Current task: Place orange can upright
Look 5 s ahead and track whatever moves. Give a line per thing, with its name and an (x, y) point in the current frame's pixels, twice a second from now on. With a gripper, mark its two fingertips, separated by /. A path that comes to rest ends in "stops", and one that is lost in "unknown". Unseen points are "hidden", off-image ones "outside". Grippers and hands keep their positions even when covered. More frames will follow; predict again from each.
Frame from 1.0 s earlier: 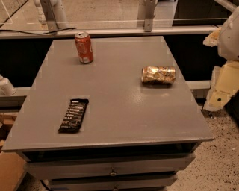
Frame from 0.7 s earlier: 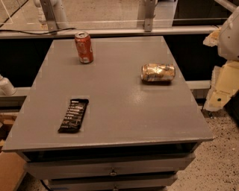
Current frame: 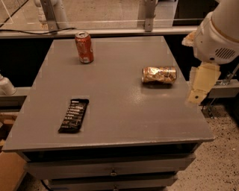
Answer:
orange can: (159, 75) (159, 74) (159, 75) (159, 74) (159, 75) (158, 72) (157, 70) (150, 69) (141, 68) (139, 65) (137, 62)
robot gripper: (192, 105)/(183, 43) (173, 100)/(165, 44) (161, 95)/(154, 46) (158, 90)/(157, 51) (158, 88)/(158, 56) (157, 84)/(157, 63) (154, 80)/(156, 63) (146, 80)/(149, 63) (137, 78)/(140, 61) (134, 74)/(137, 58) (132, 71)/(134, 55)

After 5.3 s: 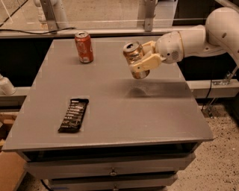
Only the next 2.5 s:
orange can: (136, 60) (143, 64) (148, 69) (151, 69) (153, 69) (153, 68)
robot gripper: (131, 69)/(132, 53) (137, 72)/(137, 56) (142, 75)/(143, 59) (146, 75)/(146, 60) (147, 75)/(147, 60) (153, 80)/(152, 58)

